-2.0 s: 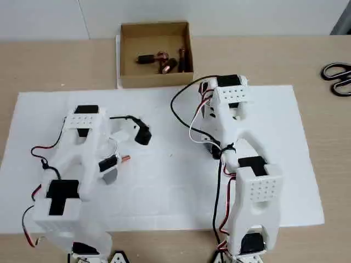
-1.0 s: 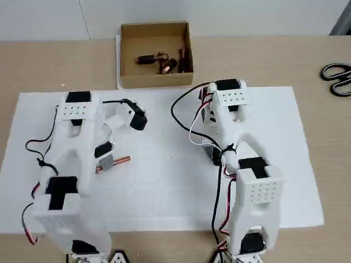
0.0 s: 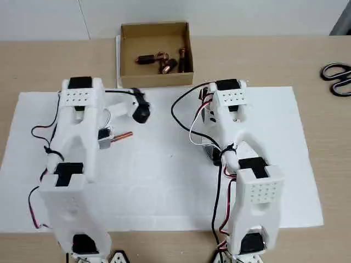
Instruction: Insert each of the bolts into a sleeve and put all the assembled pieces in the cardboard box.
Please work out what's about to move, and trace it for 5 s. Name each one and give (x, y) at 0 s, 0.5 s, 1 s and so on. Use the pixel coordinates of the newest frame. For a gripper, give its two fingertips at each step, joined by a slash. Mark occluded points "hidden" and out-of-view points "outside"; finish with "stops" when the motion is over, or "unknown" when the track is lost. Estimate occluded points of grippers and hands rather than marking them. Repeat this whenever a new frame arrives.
copper bolt: (116, 139) (130, 143) (129, 151) (128, 146) (128, 145) (128, 145) (128, 145) (128, 145) (128, 145) (128, 145) (127, 149)
left gripper: (106, 139)/(107, 146) (118, 141)/(118, 148) (118, 148)/(117, 155) (116, 140)/(114, 146) (113, 133)/(113, 138) (107, 136)/(111, 137) (107, 153)/(112, 153) (109, 152)/(119, 148) (114, 149)/(128, 143) (114, 147)/(129, 139) (114, 151)/(128, 145)

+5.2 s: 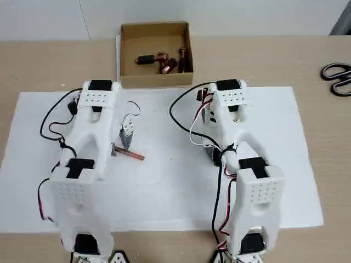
copper bolt: (127, 152) (128, 137) (130, 122) (125, 100) (114, 102) (111, 115) (114, 124) (127, 133) (146, 141) (139, 157) (133, 165)
black sleeve: (217, 157) (217, 153) (218, 150) hidden hidden hidden hidden hidden hidden (179, 165) hidden
left gripper: (114, 155)/(127, 150) (117, 137)/(127, 133) (120, 119)/(128, 116) (115, 96)/(123, 93) (102, 97)/(110, 94) (99, 112)/(107, 108) (103, 125)/(112, 119) (116, 135)/(125, 128) (134, 141)/(145, 136) (128, 155)/(138, 151) (124, 161)/(133, 159)
right gripper: (212, 159)/(223, 157) (212, 156)/(223, 153) (213, 152)/(224, 150) (209, 139)/(221, 136) (208, 150)/(220, 147) (205, 163)/(217, 159) (199, 168)/(211, 162) (189, 171)/(201, 165) (177, 174)/(188, 167) (177, 168)/(187, 161) (182, 164)/(193, 157)

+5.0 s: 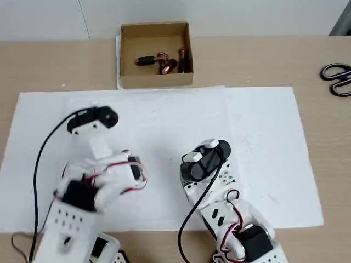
copper bolt: (133, 165) (135, 178) (136, 179) (136, 180) (136, 180) (136, 180) (134, 180) (131, 180) (132, 176) (134, 161) (134, 152)
left gripper: (124, 161)/(133, 159) (128, 172)/(138, 170) (129, 174)/(144, 172) (129, 174)/(154, 173) (123, 169)/(147, 166) (121, 171)/(145, 168) (121, 169)/(141, 168) (123, 171)/(135, 172) (125, 166)/(136, 167) (127, 151)/(137, 150) (126, 143)/(135, 141)

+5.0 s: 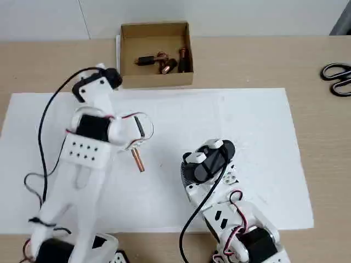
copper bolt: (134, 152) (141, 150) (147, 148) (154, 152) (155, 155) (157, 157) (160, 157) (157, 159) (160, 169) (164, 179) (168, 180)
black sleeve: (188, 159) (182, 164) (177, 168) (174, 171) (171, 174) (170, 176) (169, 178) stops
left gripper: (126, 143)/(135, 141) (131, 140)/(140, 137) (136, 138)/(146, 133) (144, 141)/(154, 137) (145, 144)/(156, 139) (147, 145)/(157, 140) (150, 145)/(160, 141) (147, 147)/(157, 144) (152, 159)/(162, 157) (157, 170)/(168, 170) (162, 174)/(172, 174)
right gripper: (183, 163)/(194, 156) (177, 168)/(188, 161) (172, 173)/(183, 165) (169, 176)/(180, 168) (166, 179)/(177, 171) (164, 181)/(176, 173) (163, 182)/(175, 174) (162, 182)/(173, 174) (163, 183)/(174, 175) stops

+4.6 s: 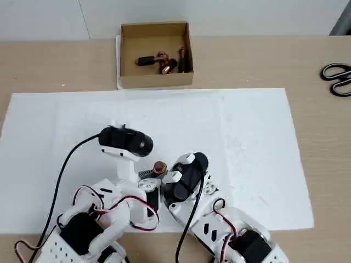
copper bolt: (164, 181) (169, 180) (173, 180) (188, 171) (204, 163) (210, 156) (210, 151) (205, 128) (190, 94) (171, 57) (161, 58)
black sleeve: (168, 180) (170, 180) (172, 180) (188, 171) (203, 162) (209, 155) (209, 150) (205, 126) (189, 92) (170, 56) (161, 57)
left gripper: (157, 173)/(167, 173) (163, 174)/(173, 175) (143, 159)/(173, 163) (124, 161)/(145, 164) (105, 164)/(117, 165) (97, 163)/(106, 163) (96, 160)/(105, 160) stops
right gripper: (163, 184)/(174, 176) (165, 183)/(176, 175) (165, 183)/(177, 175) (180, 172)/(193, 165) (195, 161)/(209, 156) (201, 152)/(215, 149) (200, 146)/(214, 144) (196, 124)/(210, 121) (182, 92)/(195, 89) (165, 58)/(177, 56) (156, 59)/(167, 55)

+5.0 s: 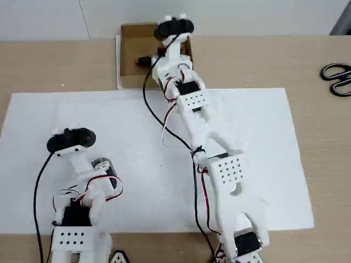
copper bolt: (161, 58) (151, 64) stops
black sleeve: (161, 57) (153, 64) stops
right gripper: (156, 59)/(167, 55) (157, 58)/(175, 54) (157, 56)/(177, 52) (161, 25)/(182, 20) (179, 18)/(199, 14) (230, 25)/(251, 21) (273, 26)/(297, 21) (271, 96)/(292, 92) (258, 146)/(276, 144) (249, 162)/(266, 161) (241, 171)/(256, 171)

